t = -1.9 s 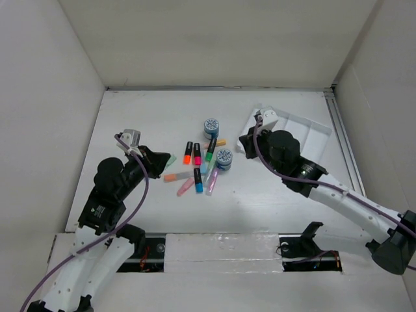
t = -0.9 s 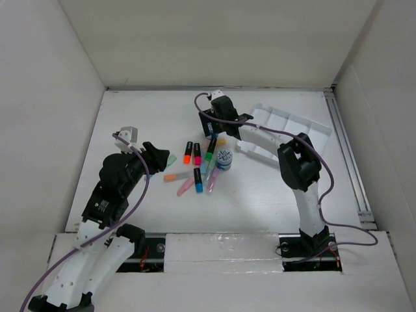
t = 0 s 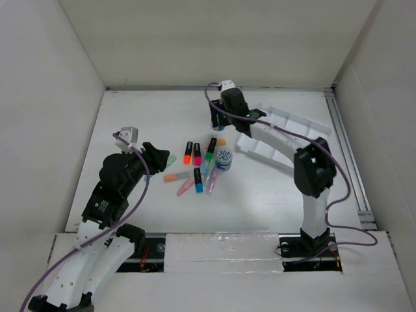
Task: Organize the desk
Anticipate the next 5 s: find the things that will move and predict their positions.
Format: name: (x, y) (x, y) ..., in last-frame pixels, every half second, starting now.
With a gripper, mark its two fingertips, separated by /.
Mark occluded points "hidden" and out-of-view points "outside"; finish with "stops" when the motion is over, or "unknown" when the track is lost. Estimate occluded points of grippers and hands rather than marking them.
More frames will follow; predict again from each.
blue jar with patterned lid: (218, 122) (314, 130) (318, 140) (317, 142) (317, 142) (317, 142) (317, 142) hidden hidden hidden (317, 142)
blue jar with patterned lid: (224, 159) (224, 159) (224, 159) (224, 159) (224, 159) (230, 155) (239, 150) (290, 143) (308, 160) stops
robot's right gripper: (214, 118)/(228, 114) (313, 123)/(327, 130) (315, 133)/(328, 141) (312, 123)/(329, 134) (221, 156)/(239, 150) (216, 160)/(234, 153) (229, 150)/(244, 146) (315, 152)/(329, 161) (310, 150)/(323, 159) (291, 140)/(292, 140) (202, 154)/(213, 151)

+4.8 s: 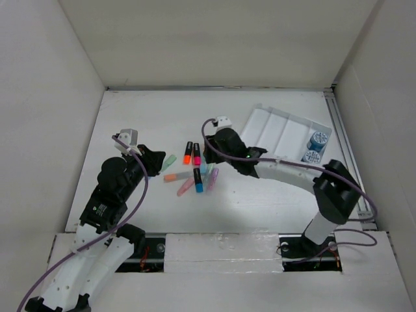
black highlighter with green cap: hidden (211, 150) (213, 147) (238, 135) (256, 130) (257, 135) (257, 136) (257, 136) (257, 136) (257, 136) hidden
black highlighter with pink cap: (197, 154) (197, 154) (197, 154) (197, 154) (197, 154) (197, 154) (196, 154) (194, 155) (192, 154) (192, 155) (224, 126)
robot's right gripper: (205, 153)/(216, 150) (209, 149)/(219, 148) (208, 152)/(212, 151) (240, 124)/(244, 125) (247, 131)/(258, 134) (203, 149)/(210, 148) (192, 154)/(200, 152) (192, 153)/(198, 151) (191, 154)/(196, 152) (192, 156)/(194, 155) (236, 122)/(238, 123)

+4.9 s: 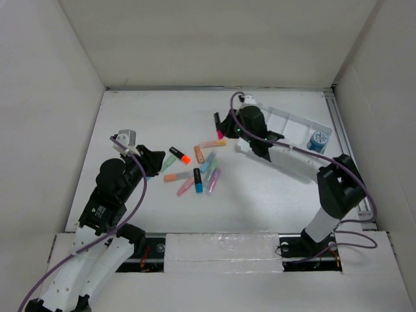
black highlighter with pink cap: (218, 125) (259, 128) (248, 133) (248, 133) (248, 133) (248, 133) hidden (248, 133) stops
black highlighter with orange cap: (180, 155) (180, 155) (180, 155) (180, 155) hidden hidden (211, 121) (246, 123) (253, 129) stops
robot's left gripper: (159, 151)/(164, 151) (159, 151)/(164, 151) (157, 151)/(162, 151) (132, 152)/(135, 150) (132, 152)/(136, 150) (133, 152)/(137, 150) (135, 152)/(140, 150) (142, 150)/(148, 149) (143, 150)/(149, 149) stops
robot's right gripper: (219, 127)/(221, 127) (258, 127)/(260, 128) (242, 130)/(243, 130) (174, 158)/(182, 154) (180, 158)/(190, 153) (181, 157)/(187, 154) (193, 143)/(199, 142) (250, 125)/(254, 127) (252, 120)/(262, 126) (194, 163)/(197, 162) (195, 177)/(202, 175)

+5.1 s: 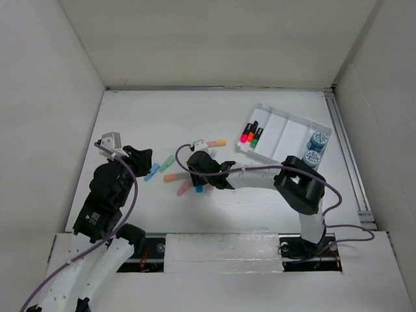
black highlighter with blue cap: (198, 180) (198, 179) (222, 150) (256, 126) (249, 130) (248, 131) (248, 131) (248, 131) (248, 131) (248, 131) hidden
pastel purple highlighter: (213, 181) (215, 182) (215, 182) (215, 182) (215, 182) (215, 182) (215, 182) (218, 182) (241, 169) (270, 143) (264, 144)
pastel blue highlighter: (208, 161) (208, 161) hidden (208, 161) (208, 161) (208, 161) (208, 161) (205, 161) (196, 159) stops
robot's right gripper: (193, 178)/(202, 175) (195, 176)/(200, 174) (215, 126)/(220, 126) (255, 124)/(259, 126) (251, 117)/(257, 119) (209, 155)/(215, 154) (212, 181)/(222, 178) (215, 178)/(218, 178) (235, 156)/(238, 156) (273, 138)/(282, 141) (220, 156)/(224, 156)

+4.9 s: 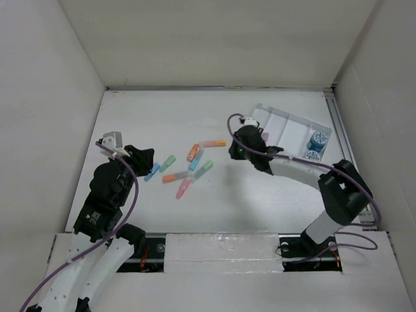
pastel green highlighter: (202, 171) (202, 171) (203, 171) hidden (199, 182) (200, 183) (200, 183) (201, 179) (230, 161) (272, 135) (273, 133)
robot's right gripper: (230, 150)/(231, 150) (198, 166)/(212, 164) (207, 164)/(222, 162) (201, 173)/(217, 169) (201, 169)/(210, 166) (197, 170)/(214, 167) (188, 181)/(202, 178) (198, 175)/(203, 174) (227, 147)/(232, 148) (272, 132)/(277, 133) (259, 125)/(260, 125)

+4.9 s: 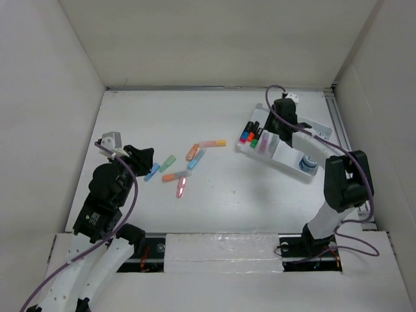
pastel highlighter with yellow-orange cap: (213, 144) (213, 144) (213, 144) (204, 141) (202, 141) (202, 141) (203, 141) (213, 149) (261, 125) (270, 130) (271, 133)
robot's right gripper: (263, 124)/(269, 126) (219, 148)/(234, 143) (215, 145)/(228, 137) (210, 147)/(217, 141) (212, 149)/(222, 141) (205, 144)/(213, 136) (200, 144)/(207, 137) (212, 152)/(215, 149) (256, 120)/(260, 121) (270, 120)/(280, 126) (236, 132)/(236, 132)

